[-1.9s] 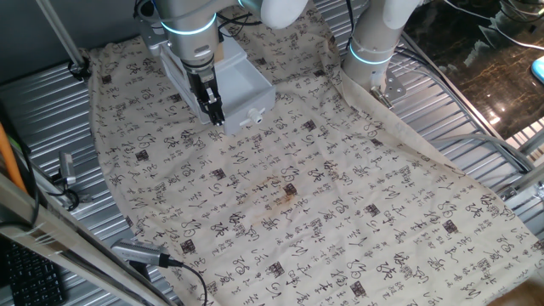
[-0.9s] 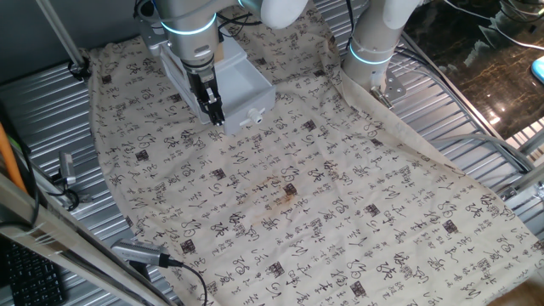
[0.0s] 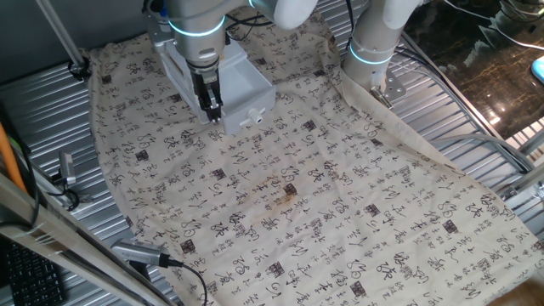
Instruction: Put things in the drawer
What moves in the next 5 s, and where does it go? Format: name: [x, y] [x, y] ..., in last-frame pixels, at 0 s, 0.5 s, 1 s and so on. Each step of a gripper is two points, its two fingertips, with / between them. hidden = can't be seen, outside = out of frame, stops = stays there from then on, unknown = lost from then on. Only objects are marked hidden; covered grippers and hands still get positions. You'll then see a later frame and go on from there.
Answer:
gripper: [214, 121]/[206, 102] [209, 114]/[209, 112] [209, 113]/[209, 113] [209, 113]/[209, 113] [209, 113]/[209, 113] [208, 113]/[208, 113] [208, 113]/[208, 113] [204, 95]/[204, 95] [209, 74]/[209, 74] [214, 57]/[214, 57] [214, 48]/[214, 48]

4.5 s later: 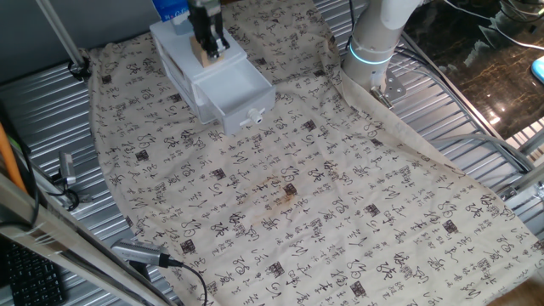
gripper: [214, 57]/[214, 57] [214, 48]/[214, 48] [209, 45]/[209, 45] [209, 45]/[209, 45] [208, 45]/[208, 45] [207, 46]/[207, 46] [208, 45]/[208, 45] [207, 45]/[207, 45] [203, 39]/[203, 39] [198, 34]/[198, 34] [198, 35]/[198, 35]

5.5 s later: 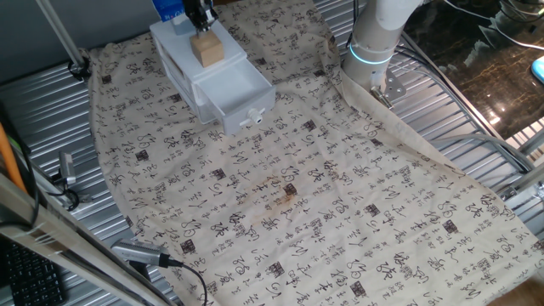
gripper: [202, 36]/[202, 36] [201, 37]/[201, 37] [202, 38]/[201, 37] [206, 42]/[197, 31] [209, 46]/[193, 27] [208, 50]/[192, 31] [209, 53]/[193, 33] [210, 53]/[195, 34] [208, 52]/[197, 37] [208, 52]/[197, 38] [211, 54]/[200, 40]

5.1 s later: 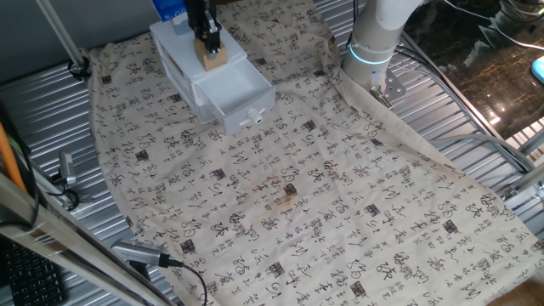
wooden block: [211, 53] [212, 62] [216, 68] [219, 73] stops
gripper: [211, 56]/[201, 42] [213, 65]/[203, 50] [216, 75]/[208, 59] [220, 77]/[210, 61] [220, 78]/[209, 63] stops

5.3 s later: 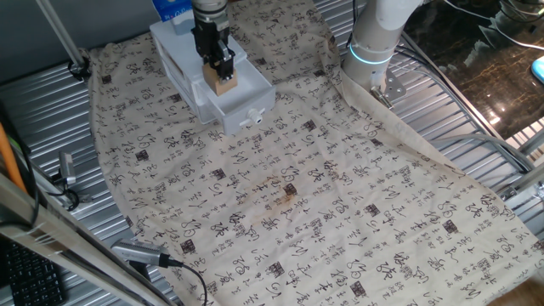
wooden block: [220, 77] [222, 80] [224, 83] [225, 87] [225, 91] [226, 94] [226, 95] stops
gripper: [223, 81]/[210, 66] [225, 83]/[212, 68] [225, 85]/[212, 71] [226, 91]/[214, 76] [228, 94]/[216, 79] [228, 96]/[216, 82] [227, 98]/[216, 83] [227, 99]/[216, 85] stops

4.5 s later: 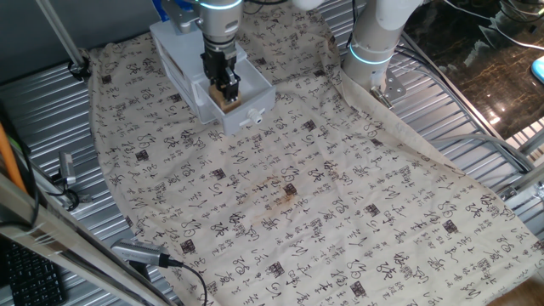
gripper: [227, 101]/[215, 87] [227, 102]/[215, 88] [227, 103]/[216, 89] [227, 104]/[215, 89] [227, 104]/[216, 89] [227, 103]/[215, 89] [227, 103]/[215, 88] [227, 98]/[215, 83] [229, 93]/[216, 78] [232, 101]/[223, 86] [236, 104]/[235, 101]

